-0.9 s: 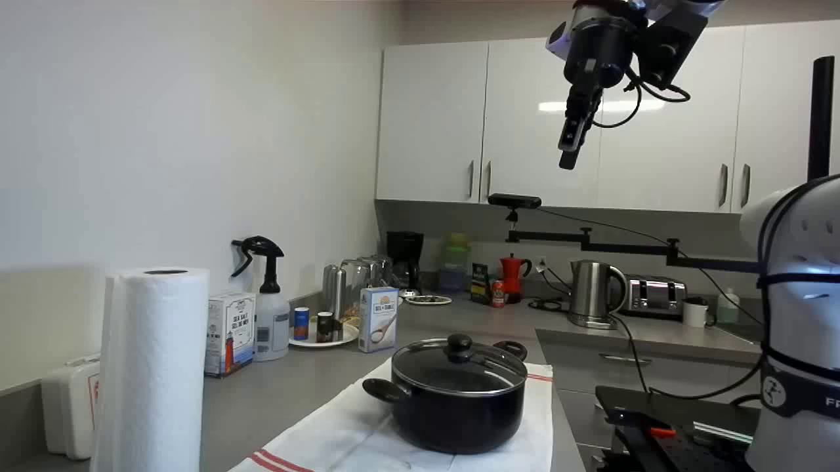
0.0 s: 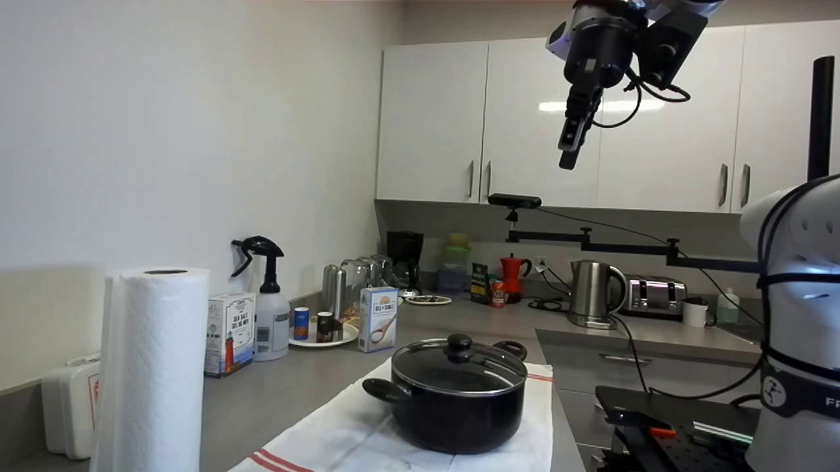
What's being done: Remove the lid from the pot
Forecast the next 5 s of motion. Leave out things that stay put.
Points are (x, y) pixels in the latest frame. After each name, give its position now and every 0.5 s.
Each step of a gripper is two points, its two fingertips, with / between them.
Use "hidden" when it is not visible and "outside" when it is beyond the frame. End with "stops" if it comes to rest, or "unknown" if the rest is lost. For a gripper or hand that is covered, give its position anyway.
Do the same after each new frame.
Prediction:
gripper: (563, 168)/(562, 153) (557, 192)/(551, 182) (547, 229)/(535, 226) (538, 266)/(523, 268) (529, 296)/(511, 302) (515, 316)/(494, 323) (494, 320)/(472, 328) (485, 326)/(462, 336) (478, 333)/(455, 344) (472, 335)/(451, 346) (464, 339)/(452, 346)

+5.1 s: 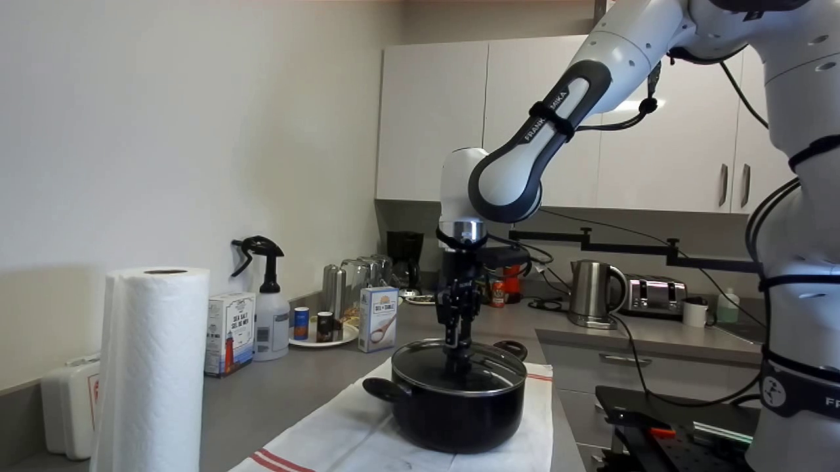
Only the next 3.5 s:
glass pot lid with black knob: (459, 366) (459, 358) (472, 336) (493, 361) (514, 385) (507, 447) (476, 468) hidden
gripper: (464, 339)/(452, 346) (464, 331)/(451, 337) (478, 307)/(467, 312) (492, 299)/(485, 307) (502, 330)/(506, 346) (498, 394)/(510, 423) (469, 459)/outside outside

